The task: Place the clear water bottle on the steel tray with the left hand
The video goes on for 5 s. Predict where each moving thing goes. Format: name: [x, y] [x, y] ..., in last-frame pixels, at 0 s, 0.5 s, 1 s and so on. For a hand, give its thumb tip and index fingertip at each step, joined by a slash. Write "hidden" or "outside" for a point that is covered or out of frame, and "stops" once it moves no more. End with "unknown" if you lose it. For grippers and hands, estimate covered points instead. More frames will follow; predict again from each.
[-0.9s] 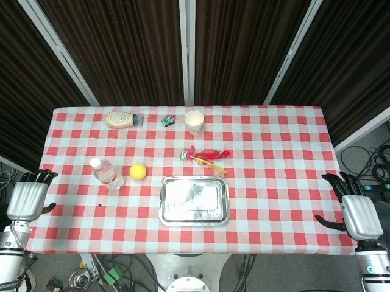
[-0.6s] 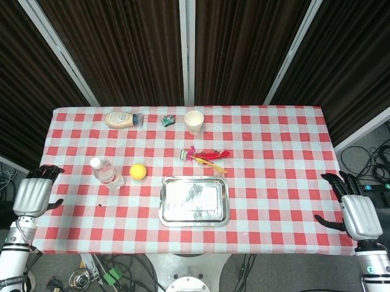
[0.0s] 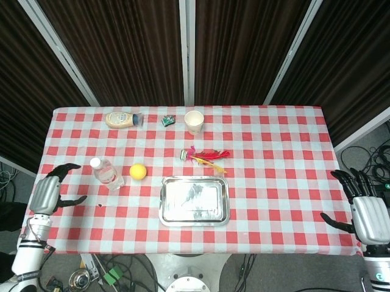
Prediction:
clear water bottle: [108, 174] [108, 174] [108, 174] [110, 176] [113, 166] [109, 154] [105, 155] [110, 156] [123, 161] [116, 154] [128, 162]
left robot hand: [86, 196]/[80, 167] [110, 183]/[98, 155] [117, 182]/[106, 155] [121, 178]/[114, 164] [125, 167]/[119, 155] [122, 156]/[115, 142] [118, 156]/[112, 144] [124, 158]/[118, 144] [135, 162]/[130, 150] [128, 156]/[123, 143] [141, 165]/[136, 151]

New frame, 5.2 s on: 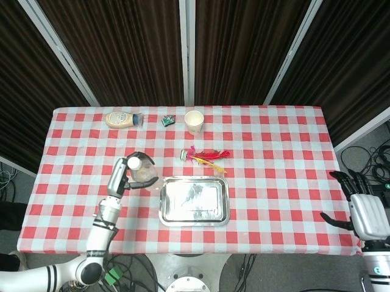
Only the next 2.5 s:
clear water bottle: [144, 173] [167, 186] [168, 189] [171, 191] [175, 195] [175, 195]
left robot hand: [158, 178]/[154, 164] [179, 188]/[175, 175] [179, 191]/[174, 178] [180, 191]/[175, 167] [174, 178]/[166, 144] [115, 144]/[101, 115]

